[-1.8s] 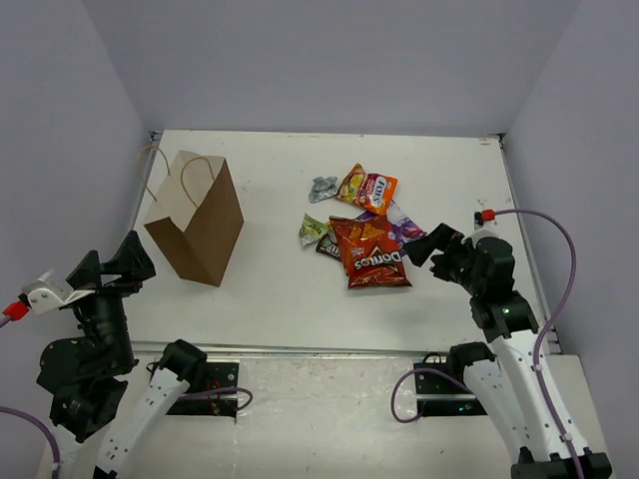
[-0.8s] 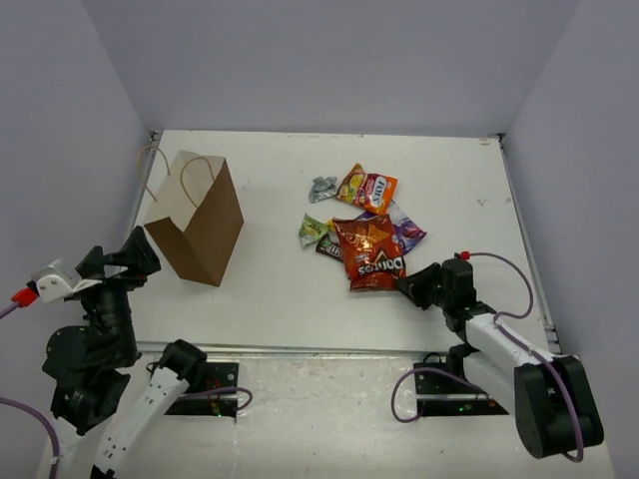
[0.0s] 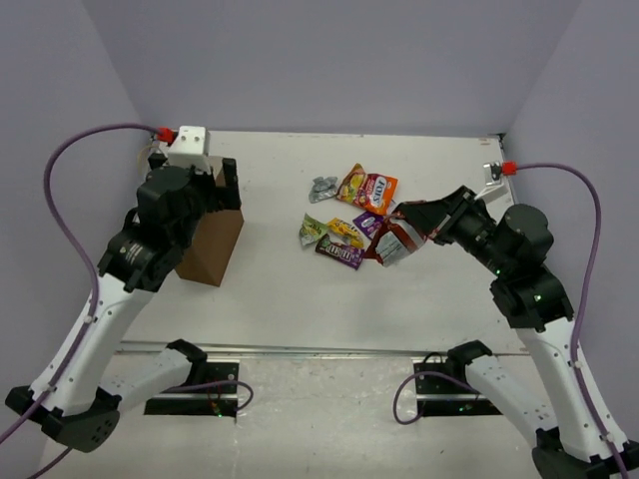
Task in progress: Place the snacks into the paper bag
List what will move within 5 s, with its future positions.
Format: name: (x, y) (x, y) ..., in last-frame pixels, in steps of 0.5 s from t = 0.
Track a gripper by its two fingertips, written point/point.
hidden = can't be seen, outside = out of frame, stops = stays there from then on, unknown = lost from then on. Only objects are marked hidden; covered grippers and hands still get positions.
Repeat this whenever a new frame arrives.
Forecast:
brown paper bag: (195, 217) (195, 217) (196, 217) (218, 219) (266, 226) (250, 232) (250, 237) (264, 241) (280, 228) (308, 216) (324, 212)
red Doritos bag: (395, 237) (393, 236) (392, 235) (390, 219) (381, 175) (378, 159) (380, 150) (388, 148) (415, 156) (433, 163) (436, 165)
small green packet: (313, 231) (313, 231) (313, 231) (314, 231) (326, 232) (314, 232) (309, 231) (310, 230) hidden hidden hidden
robot's left gripper: (188, 174)/(233, 178) (171, 183)/(216, 183) (188, 202)/(228, 201) (220, 204)/(220, 204) (278, 212)/(278, 212) (283, 218)/(283, 218) (263, 229)/(263, 229) (287, 227)/(287, 227) (313, 218)/(313, 218) (342, 199)/(342, 199) (358, 208)/(358, 208)
robot's right gripper: (401, 206)/(402, 206) (398, 207)/(398, 207) (399, 206)/(399, 206) (397, 200)/(397, 200) (395, 129)/(395, 129) (391, 115)/(391, 115) (385, 115)/(385, 115) (394, 112)/(394, 112) (422, 117)/(422, 117) (450, 126)/(450, 126) (454, 130)/(454, 130)

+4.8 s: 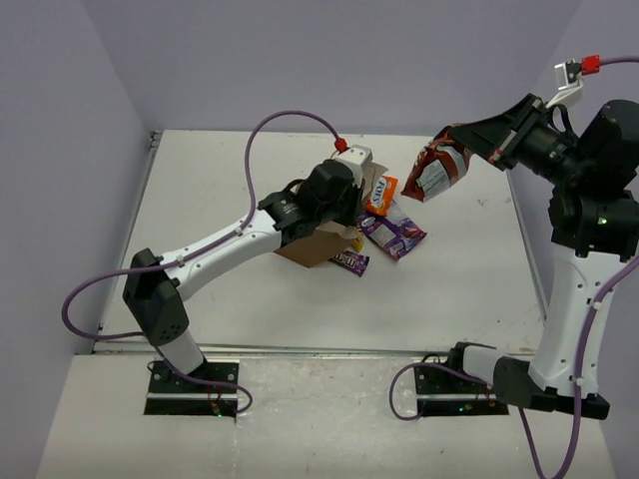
brown paper bag: (330, 214) (309, 210) (294, 207) stops
red Doritos bag: (437, 166) (434, 165) (429, 159) (392, 135) (320, 120) (285, 141) (290, 196) (291, 203) stops
robot's left gripper: (360, 209)/(360, 209) (340, 203)/(342, 204) (303, 191)/(342, 200) (257, 164)/(300, 172) (182, 177)/(223, 183) (177, 190)/(218, 193) (183, 195)/(225, 198) (187, 196)/(230, 199) (199, 220)/(242, 224) (186, 229)/(229, 232) (171, 231)/(213, 232)
robot's right gripper: (453, 129)/(453, 129) (453, 131)/(454, 131) (450, 123)/(450, 123) (403, 81)/(403, 81) (319, 72)/(319, 72) (291, 89)/(291, 90) (293, 116)/(297, 129) (345, 90)/(359, 101) (380, 177)/(397, 195) (381, 173)/(399, 191) (381, 185)/(381, 186)

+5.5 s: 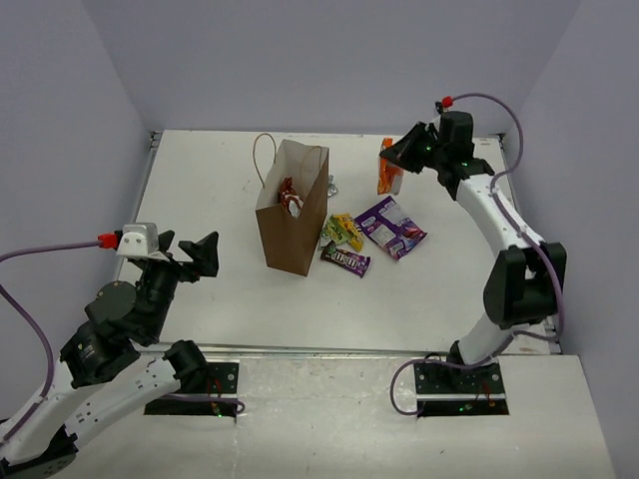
red Doritos bag: (291, 203) (291, 203) (291, 203) (291, 203) (292, 202) (300, 200) (308, 197) stops
orange Fox's candy bag: (389, 168) (354, 116) (297, 125) (296, 138) (294, 160) (291, 199) (297, 212) stops
robot's right gripper: (382, 154)/(382, 154) (368, 98)/(368, 98) (315, 104)/(315, 104) (294, 121)/(294, 121) (291, 136)/(291, 136) (284, 138)/(302, 150) (375, 162)/(401, 168) (397, 214)/(418, 234) (405, 229)/(420, 254) (418, 227)/(418, 228) (416, 196)/(434, 222)

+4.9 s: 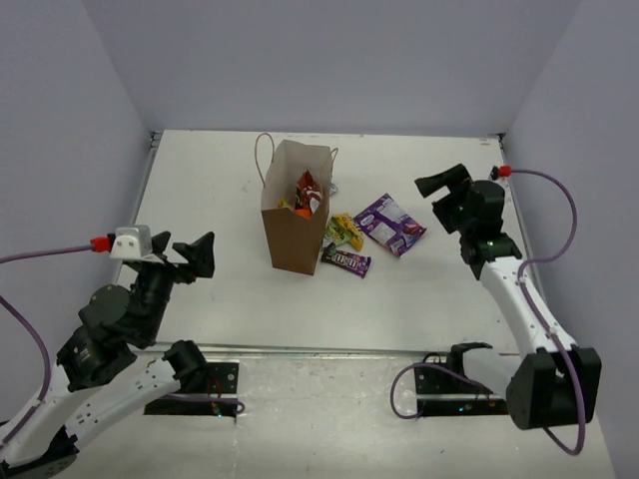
purple snack pouch: (389, 225) (389, 225) (377, 217) (391, 191) (338, 183) (301, 176) (304, 197) (297, 211) stops
robot's left gripper: (169, 231)/(210, 232) (167, 231)/(209, 232) (166, 231)/(207, 232) (166, 231)/(208, 232) (166, 231)/(208, 232) (165, 231)/(207, 232) (165, 231)/(206, 232) (192, 189)/(240, 190) (195, 149)/(236, 148) (232, 147)/(262, 150) (250, 146)/(250, 146)
robot's right gripper: (418, 182)/(435, 207) (410, 216)/(426, 240) (403, 222)/(403, 222) (401, 181)/(401, 181) (361, 160)/(361, 160) (312, 156)/(312, 156) (291, 114)/(321, 127) (326, 137)/(358, 143) (305, 159)/(335, 163) (309, 155)/(323, 156) (312, 156)/(312, 156)

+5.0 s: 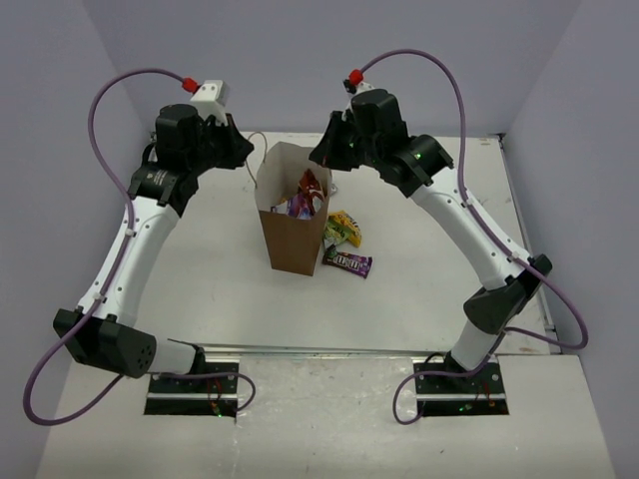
brown paper bag: (295, 207) (264, 209) (258, 211) stops
red Doritos bag: (310, 195) (279, 197) (273, 198) stops
orange Fox's candy bag: (297, 212) (264, 215) (259, 217) (259, 217) (259, 217) (259, 217) (259, 217) hidden hidden hidden hidden
purple snack pouch: (297, 211) (265, 214) (260, 216) stops
small silver packet: (323, 189) (323, 189) (323, 189) (323, 189) (323, 189) (315, 186) (326, 204) (302, 203) (276, 202) (252, 201) (252, 201)
robot's left gripper: (250, 146)/(250, 146) (227, 151)/(230, 151) (191, 152)/(232, 152) (125, 176)/(173, 172) (124, 202)/(169, 195) (113, 210)/(159, 199) (99, 217)/(146, 204) (107, 224)/(153, 213) (113, 226)/(158, 216) (118, 225)/(163, 215) (142, 225)/(184, 218)
robot's right gripper: (312, 156)/(313, 156) (288, 165)/(299, 165) (314, 156)/(350, 159) (350, 159)/(377, 176) (330, 154)/(346, 180) (310, 179)/(315, 194) (323, 211)/(323, 212) (316, 174)/(317, 174) (263, 147)/(268, 146) (278, 166)/(314, 162) (369, 223)/(400, 230)

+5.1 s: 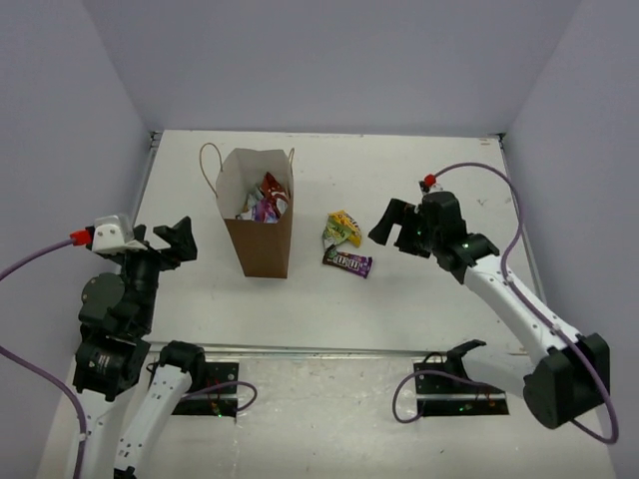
brown and purple M&M's packet: (347, 261) (347, 261) (345, 262) (335, 233) (301, 192) (273, 182) (278, 187) stops
yellow M&M's packet: (345, 228) (345, 228) (345, 228) (345, 228) (345, 228) (345, 228) (345, 228) (345, 228) (348, 231) (349, 230) (321, 176)
small green packet: (335, 233) (335, 233) (335, 233) (335, 233) (335, 233) (335, 233) (335, 233) (335, 233) (338, 235) (341, 235) (308, 188)
robot's right gripper: (370, 235)/(399, 244) (357, 257)/(380, 272) (362, 263)/(363, 264) (358, 220)/(359, 220) (313, 167)/(313, 167) (280, 145)/(314, 142) (360, 212)/(390, 218) (343, 210)/(373, 215) (335, 235)/(357, 233) (365, 250)/(366, 250) (306, 163)/(307, 162)

